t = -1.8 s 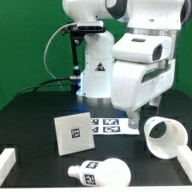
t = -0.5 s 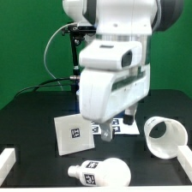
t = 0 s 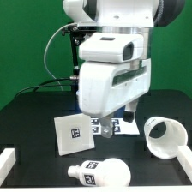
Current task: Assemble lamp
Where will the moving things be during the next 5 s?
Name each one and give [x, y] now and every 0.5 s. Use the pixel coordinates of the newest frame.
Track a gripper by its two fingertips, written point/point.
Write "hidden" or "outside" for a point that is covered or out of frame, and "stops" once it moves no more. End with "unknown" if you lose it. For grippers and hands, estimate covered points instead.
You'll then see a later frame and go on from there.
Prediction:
white lamp bulb: [103, 174] [103, 174] [103, 174] [102, 174] [102, 174] [102, 169] [100, 157] [99, 146] [75, 124] [52, 110] [39, 107]
gripper: [110, 133]/[127, 121] [102, 159]/[121, 143] [99, 178]/[119, 160] [104, 183]/[122, 164] [105, 183]/[120, 168] [104, 177]/[120, 163] [87, 154]/[110, 141] [86, 148]/[111, 137] [51, 119]/[81, 111] [50, 119]/[80, 111] [21, 109]/[49, 104]

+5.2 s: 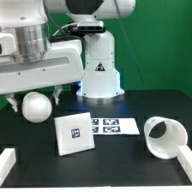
white lamp bulb: [37, 107] [33, 116] [29, 126] [26, 133] [23, 134] stops
gripper: [22, 109]/[50, 104] [14, 114]/[41, 110] [12, 133]/[38, 129] [13, 135]/[37, 132] [9, 137]/[33, 132] [8, 137]/[35, 132] [6, 137]/[36, 132] [6, 134]/[36, 129] [10, 107]/[43, 100] [34, 107]/[66, 102] [46, 103]/[77, 99]

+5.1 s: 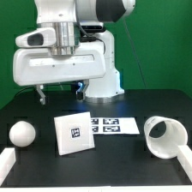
white square lamp base: [74, 133] [74, 133] [74, 133] [74, 133] [75, 133] [73, 134] [73, 133] [76, 128] [78, 123] stops
gripper: [48, 103]/[78, 99] [41, 105]/[71, 102] [48, 114]/[76, 111] [51, 125]/[79, 122] [54, 134]/[83, 131] [62, 133]/[75, 132] [63, 133]/[75, 131] [64, 126]/[74, 123] [66, 125]/[74, 122] [68, 125]/[74, 122] [69, 125]/[73, 122]

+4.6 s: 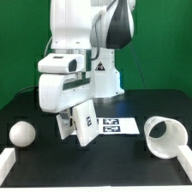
white square lamp base: [79, 122] [79, 123] [80, 124] [80, 124] [80, 123] [79, 126] [84, 130] [85, 131] [83, 131] stops
gripper: [68, 125]/[74, 122] [71, 125]/[73, 122] [72, 126]/[70, 122] [83, 127]/[73, 123] [86, 128]/[72, 127] [82, 129]/[69, 128] [92, 136]/[79, 133] [94, 137]/[76, 133] [99, 138]/[69, 132] [97, 116]/[65, 108] [93, 117]/[65, 108]

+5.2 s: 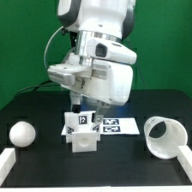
gripper: [95, 120]/[75, 112] [92, 122]/[84, 114] [88, 119]/[98, 114] [88, 119]/[114, 116] [77, 119]/[111, 117] [67, 122]/[102, 121] [68, 123]/[102, 121] [72, 124]/[106, 122] [63, 128]/[97, 126] [68, 132]/[100, 130] [70, 138]/[102, 135]

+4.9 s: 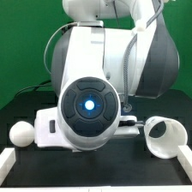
white square lamp base: [83, 131] hidden hidden hidden hidden hidden [94, 119] [113, 113] [127, 130] [141, 146] [153, 156]
gripper: [70, 136]/[101, 134] [72, 141]/[103, 138] [71, 143]/[102, 141] [76, 143]/[101, 142] [77, 143]/[100, 142] [85, 132]/[109, 130] [84, 119]/[111, 117] [99, 113]/[128, 109] [105, 115]/[136, 112] [124, 124]/[156, 121] [130, 135]/[161, 133]

